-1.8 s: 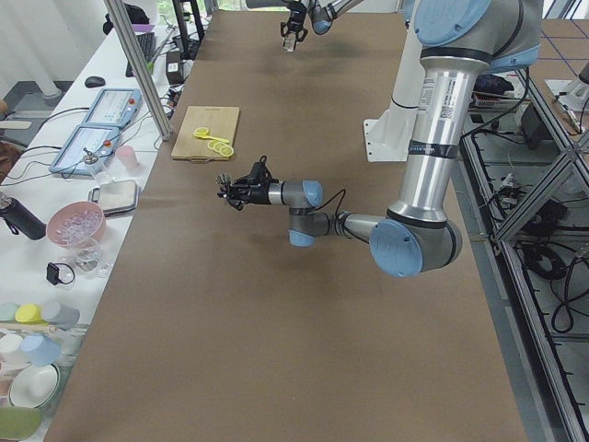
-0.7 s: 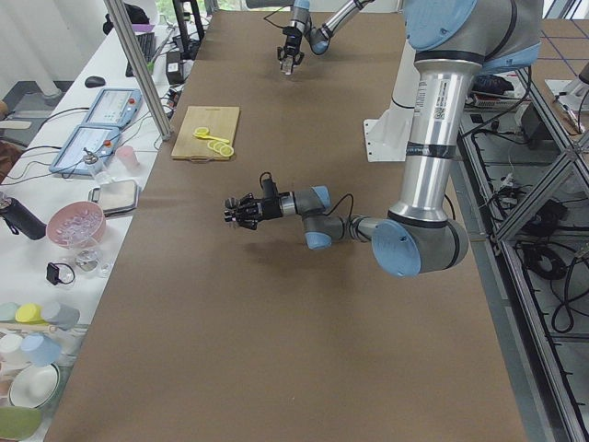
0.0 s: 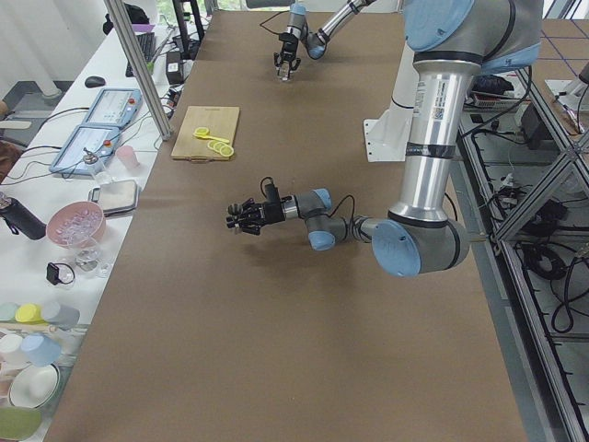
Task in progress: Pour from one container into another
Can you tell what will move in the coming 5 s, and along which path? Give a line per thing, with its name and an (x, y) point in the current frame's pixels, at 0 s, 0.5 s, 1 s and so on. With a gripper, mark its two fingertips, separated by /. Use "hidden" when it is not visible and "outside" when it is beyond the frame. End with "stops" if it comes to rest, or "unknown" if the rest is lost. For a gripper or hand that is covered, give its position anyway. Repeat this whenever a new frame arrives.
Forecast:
steel jigger: (235, 219) (236, 218) (237, 221) (241, 223) (245, 225) stops
robot's left gripper: (228, 227)/(227, 222) (228, 226)/(227, 221) (230, 227)/(228, 222) (235, 232)/(234, 228) (238, 233)/(237, 228) stops
robot's right gripper: (288, 81)/(279, 79) (287, 83)/(278, 81) (287, 83)/(278, 81) (287, 84)/(278, 82) (286, 84)/(277, 82) (290, 83)/(275, 79) (290, 81)/(274, 78) (289, 75)/(272, 72) (280, 61)/(264, 58) (272, 48)/(260, 45) (269, 37)/(263, 31)

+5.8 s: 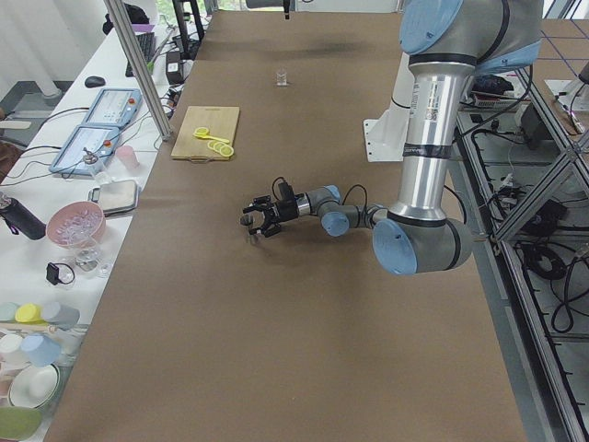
robot's left gripper: (249, 233)/(243, 213) (261, 227)/(257, 207) (269, 217)/(266, 197) (271, 201)/(270, 184) (259, 186)/(264, 174) (234, 186)/(246, 177) (217, 210)/(234, 195) (212, 241)/(228, 220) (224, 289)/(234, 261) (231, 312)/(238, 281) (231, 314)/(236, 282)
robot's right gripper: (288, 22)/(288, 14) (302, 18)/(304, 11) (301, 13)/(303, 6) stops

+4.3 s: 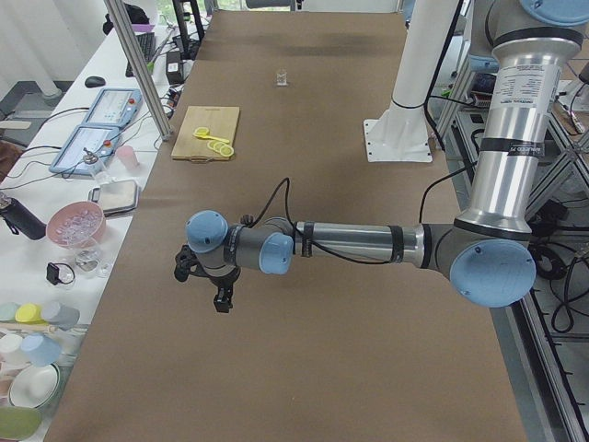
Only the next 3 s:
robot's left gripper: (230, 305)/(237, 275) (231, 315)/(237, 283) (233, 314)/(236, 282) (250, 311)/(252, 280) (255, 319)/(256, 287) stops

